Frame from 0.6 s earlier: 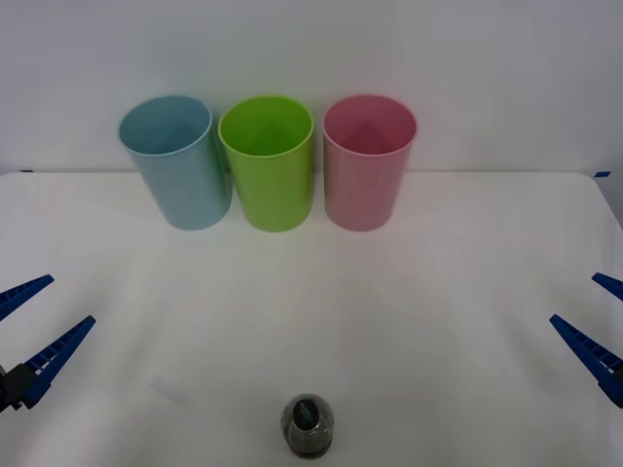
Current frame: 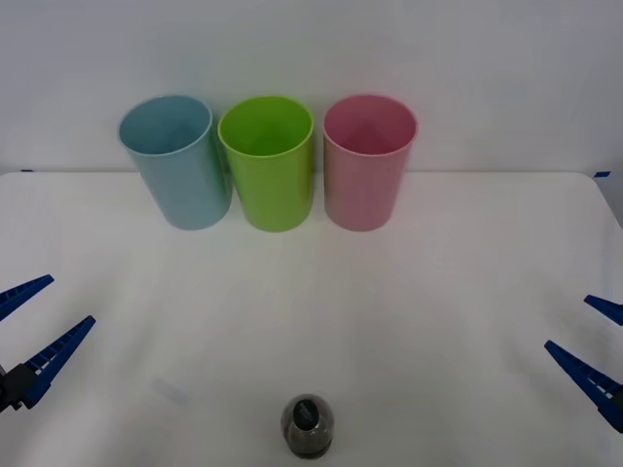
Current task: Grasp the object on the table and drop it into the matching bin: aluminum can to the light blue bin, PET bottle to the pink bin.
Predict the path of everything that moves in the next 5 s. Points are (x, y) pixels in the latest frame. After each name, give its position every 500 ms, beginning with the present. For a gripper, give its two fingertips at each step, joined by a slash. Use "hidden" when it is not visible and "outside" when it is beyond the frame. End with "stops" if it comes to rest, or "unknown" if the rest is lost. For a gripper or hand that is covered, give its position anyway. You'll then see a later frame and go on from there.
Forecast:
PET bottle with black cap: (308, 426) (308, 426) (308, 426) (308, 426) (308, 426) (308, 426) (308, 426) (308, 426) (309, 423) (310, 417) (330, 369)
robot's right gripper: (554, 340)/(590, 299) (528, 390)/(551, 336) (488, 436)/(504, 364) (426, 462)/(434, 383) outside/(375, 388) (329, 465)/(339, 384) (303, 463)/(315, 384) (286, 458)/(299, 382) (288, 446)/(296, 393) (289, 426)/(292, 408) (303, 375)/(307, 359)

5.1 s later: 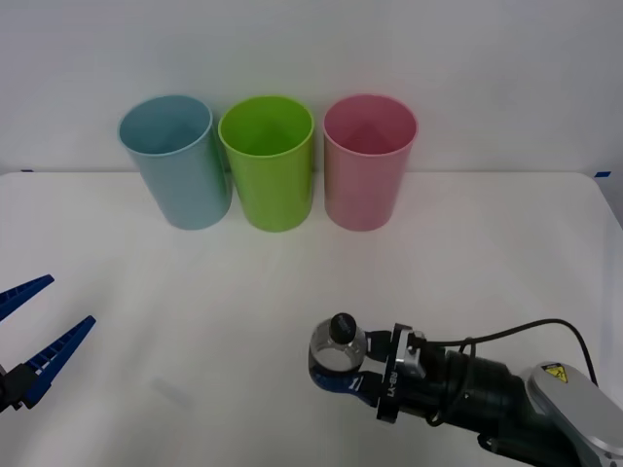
PET bottle with black cap: (337, 353) (366, 266) (395, 179) (415, 106) (401, 91) (388, 76) (377, 75) (373, 114) (370, 152) (368, 178) (368, 178)
robot's right gripper: (314, 354)/(319, 339) (353, 265)/(361, 252) (377, 171)/(386, 162) (388, 99)/(398, 93) (379, 70)/(390, 66) (362, 61)/(373, 58) (348, 69)/(378, 58) (340, 77)/(388, 57) (363, 106)/(411, 81) (394, 167)/(440, 132) (436, 256)/(476, 209)

